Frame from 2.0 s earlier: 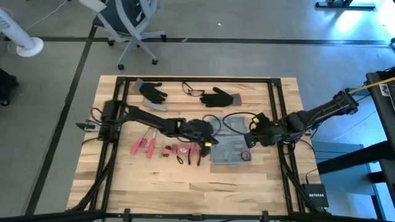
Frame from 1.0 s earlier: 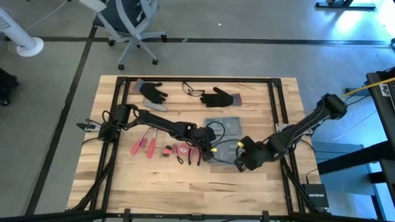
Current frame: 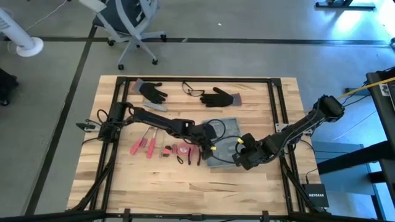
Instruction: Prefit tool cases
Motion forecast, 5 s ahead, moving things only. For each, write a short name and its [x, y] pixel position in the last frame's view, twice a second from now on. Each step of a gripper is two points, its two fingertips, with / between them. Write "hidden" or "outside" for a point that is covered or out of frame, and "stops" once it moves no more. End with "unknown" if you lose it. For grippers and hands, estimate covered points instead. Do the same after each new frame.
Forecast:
black tape roll: hidden hidden hidden hidden [238, 161] [237, 161] hidden hidden hidden hidden [215, 135]
robot's left gripper: [214, 147]/[214, 147] [214, 149]/[214, 149] [215, 150]/[215, 150] [215, 149]/[215, 149] [212, 148]/[212, 148] [211, 146]/[211, 146] [215, 143]/[215, 143] [215, 143]/[215, 143] [215, 142]/[215, 142] [216, 139]/[216, 139] [201, 128]/[201, 128]
robot's right gripper: [241, 153]/[241, 153] [239, 154]/[239, 154] [236, 157]/[236, 157] [240, 157]/[240, 157] [240, 162]/[240, 161] [240, 168]/[243, 161] [240, 169]/[240, 162] [238, 166]/[237, 159] [238, 163]/[238, 162] [233, 159]/[233, 159] [217, 139]/[217, 139]

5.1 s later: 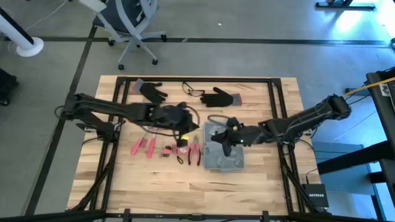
black tape roll: [215, 135] [204, 131] stops
robot's right gripper: [212, 137]/[212, 137] [201, 135]/[201, 135] [201, 136]/[201, 136] [200, 136]/[200, 136] [200, 136]/[200, 136] [200, 136]/[200, 135] stops

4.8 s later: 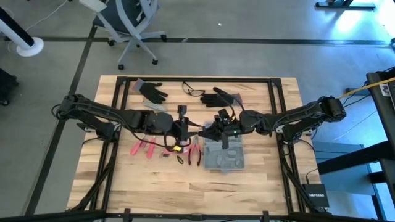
black tape roll: [203, 129] [203, 129] [202, 119] [203, 117] [203, 121] [203, 121] [203, 121] [203, 121] [203, 124] [204, 132] hidden
robot's left gripper: [200, 126]/[200, 131] [201, 127]/[201, 129] [199, 132]/[199, 132] [190, 127]/[190, 127] [191, 122]/[191, 127] [198, 119]/[197, 127] [200, 116]/[200, 122] [201, 119]/[201, 119] [198, 126]/[198, 126] [184, 116]/[184, 116] [179, 128]/[179, 128]
robot's right gripper: [199, 133]/[199, 133] [199, 133]/[199, 133] [198, 122]/[198, 122] [199, 119]/[199, 119] [199, 125]/[199, 125] [199, 125]/[199, 125] [199, 125]/[199, 125] [199, 126]/[199, 126] [200, 123]/[200, 123] [201, 132]/[201, 132] [223, 161]/[223, 161]

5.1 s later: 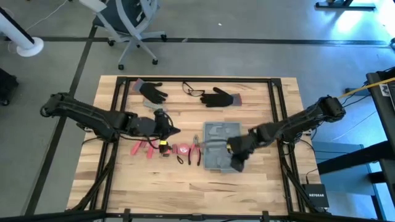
robot's left gripper: [180, 131]/[180, 131] [183, 130]/[183, 130] [183, 131]/[183, 131] [183, 131]/[183, 131] [183, 131]/[183, 131] [182, 131]/[182, 131] [182, 132]/[182, 132] [182, 132]/[182, 132] [196, 142]/[196, 142] [216, 153]/[216, 153] [218, 155]/[218, 155]
robot's right gripper: [232, 164]/[232, 164] [236, 169]/[236, 169] [238, 166]/[238, 166] [237, 165]/[237, 165] [236, 165]/[237, 164] [237, 169]/[241, 166] [237, 167]/[241, 164] [236, 160]/[236, 160] stops

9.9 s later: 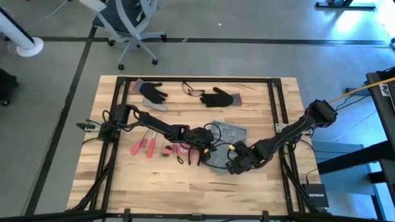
robot's left gripper: [216, 150]/[216, 150] [216, 150]/[216, 150] [216, 150]/[216, 150] [216, 150]/[216, 150] [215, 151]/[215, 151] [217, 165]/[217, 165] [234, 172]/[234, 172] [231, 175]/[231, 175] [232, 171]/[232, 171] [230, 173]/[230, 173] [232, 168]/[232, 168]

